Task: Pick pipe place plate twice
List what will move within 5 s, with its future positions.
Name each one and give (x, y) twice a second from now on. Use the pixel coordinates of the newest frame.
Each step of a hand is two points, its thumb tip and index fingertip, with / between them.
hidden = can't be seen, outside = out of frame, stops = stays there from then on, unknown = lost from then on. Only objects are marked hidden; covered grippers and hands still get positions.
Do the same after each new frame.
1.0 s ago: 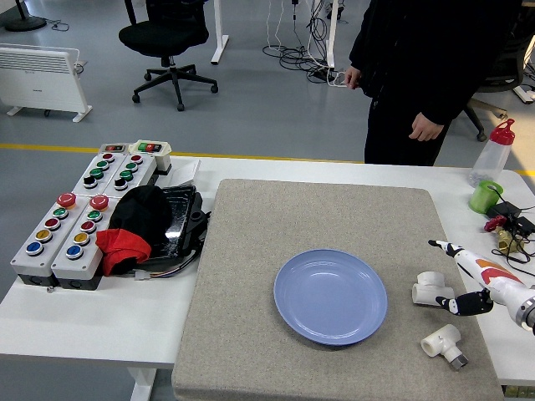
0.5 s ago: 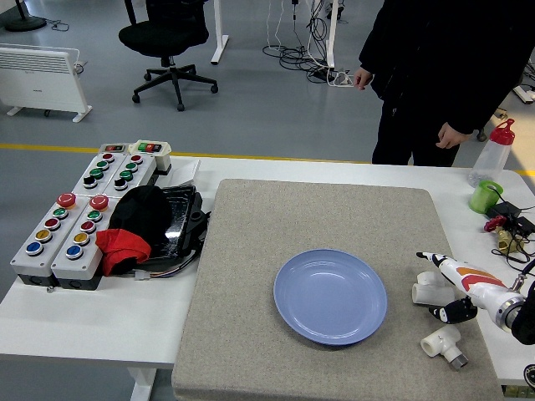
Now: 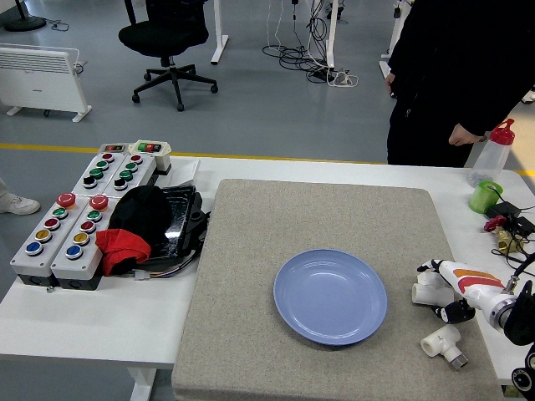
white plastic T pipe fitting: (432, 290) (423, 268) (350, 265) (308, 276) (305, 299) stops
white pipe fitting with metal end: (444, 345) (444, 345) (444, 345) (444, 345) (444, 345) (444, 345) (444, 345) (444, 345) (444, 345) (451, 337) (437, 316)
five-fingered robot hand: (434, 308)/(418, 269) (422, 287)/(410, 250) (352, 282)/(334, 246) (317, 294)/(295, 249) (330, 282)/(311, 222) (403, 287)/(390, 224) (438, 339)/(415, 276) (448, 363)/(424, 302) (446, 366)/(425, 316) (447, 351)/(427, 315) (432, 328)/(415, 296)
human hand on the left: (390, 90)/(388, 90) (397, 87)/(392, 86) (411, 88)/(407, 87) (415, 89)/(411, 87) (411, 89)/(407, 86) (408, 88)/(405, 86) (409, 88)/(405, 86) (414, 80)/(410, 79) (415, 55)/(409, 56) (434, 59)/(426, 63) (443, 63)/(435, 68)
human hand on the right: (451, 137)/(450, 143) (484, 112)/(481, 117) (503, 116)/(501, 122) (510, 119)/(509, 126) (507, 119)/(505, 127) (507, 119)/(505, 125) (506, 119)/(503, 125) (492, 119)/(489, 125) (429, 98)/(431, 107) outside outside

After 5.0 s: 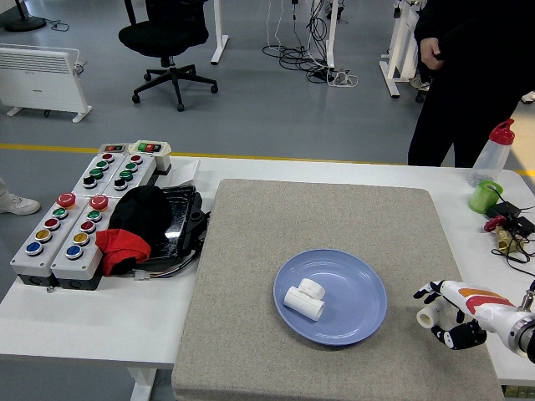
white pipe fitting with metal end: (437, 316) (395, 285) (351, 278) (342, 289) (332, 292) stops
five-fingered robot hand: (432, 328)/(415, 296) (390, 296)/(372, 266) (349, 289)/(329, 261) (347, 300)/(326, 259) (353, 291)/(336, 233) (397, 272)/(384, 217) (488, 267)/(463, 225) (529, 270)/(501, 231) (528, 275)/(501, 235) (525, 280)/(497, 241) (524, 284)/(498, 245)
human hand on the left: (443, 63)/(435, 68) (464, 67)/(457, 74) (467, 68)/(460, 75) (462, 68)/(456, 74) (456, 70)/(451, 77) (438, 78)/(433, 84) (405, 101)/(398, 103) (396, 116)/(390, 115) (387, 125)/(382, 124) (354, 134)/(345, 138) (349, 203)/(326, 210)
human hand on the right: outside outside outside outside outside outside (508, 163)/(509, 170) (509, 159)/(510, 166) (519, 167)/(520, 173) (499, 162)/(501, 166) (475, 148)/(474, 154)

